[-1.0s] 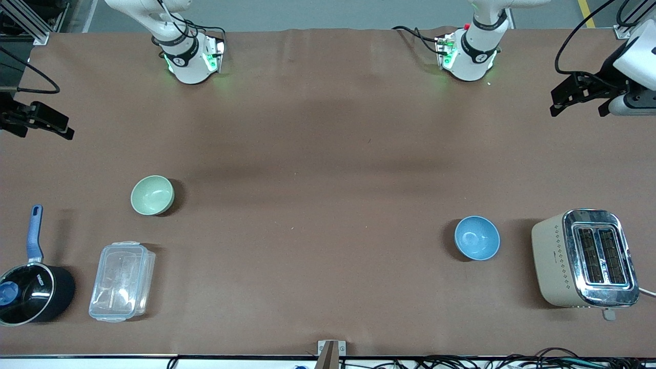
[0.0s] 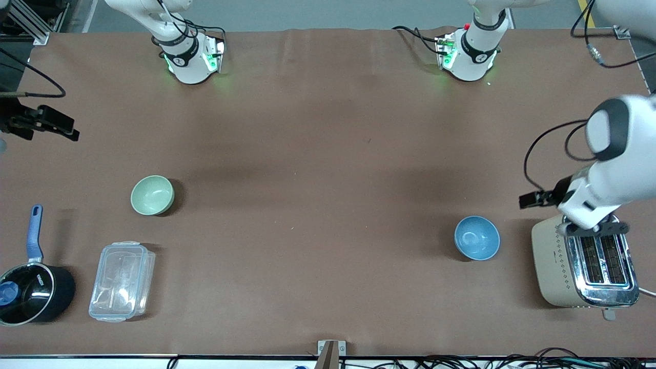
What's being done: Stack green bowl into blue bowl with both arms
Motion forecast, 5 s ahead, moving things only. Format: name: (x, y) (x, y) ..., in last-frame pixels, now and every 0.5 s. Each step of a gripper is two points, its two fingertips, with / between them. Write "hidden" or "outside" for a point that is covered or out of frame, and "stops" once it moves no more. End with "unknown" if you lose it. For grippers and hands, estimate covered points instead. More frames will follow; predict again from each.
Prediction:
green bowl: (153, 195) (153, 195) (153, 194) (152, 191) (152, 188) (176, 184) (238, 178) (288, 178) (306, 185) stops
blue bowl: (477, 238) (477, 238) (456, 232) (401, 216) (345, 199) (311, 189) (309, 189) (309, 189) (309, 189) hidden hidden
robot's left gripper: (521, 207)/(555, 205) (492, 232)/(520, 231) (490, 237)/(497, 237) (456, 233)/(457, 233) (355, 194)/(357, 193) (321, 184)/(327, 182) (369, 215)/(397, 206) (490, 200)/(532, 194) (552, 139)/(598, 139) (559, 108)/(606, 107) (556, 115)/(601, 114)
robot's right gripper: (34, 136)/(76, 137) (66, 178)/(98, 178) (110, 192)/(138, 192) (126, 194)/(143, 194) (134, 193)/(136, 193) (127, 182)/(128, 182) (209, 172)/(210, 172) (270, 168)/(272, 169) (288, 177)/(289, 177) stops

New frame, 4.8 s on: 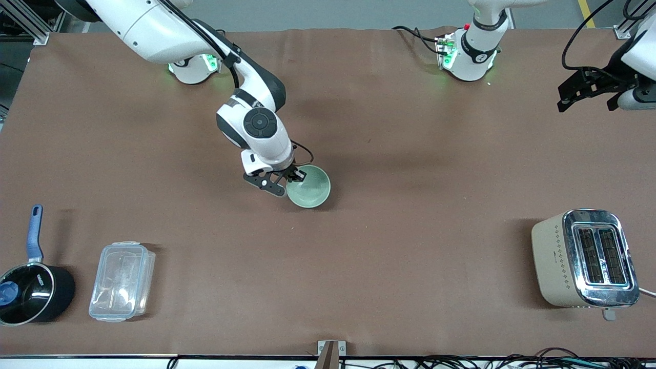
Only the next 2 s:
robot's left gripper: (561, 109)/(607, 108) (552, 121)/(597, 121) stops
robot's right gripper: (289, 178)/(291, 179) (287, 178)/(292, 181) (254, 175)/(278, 187) (151, 165)/(186, 177) (39, 129)/(81, 138)

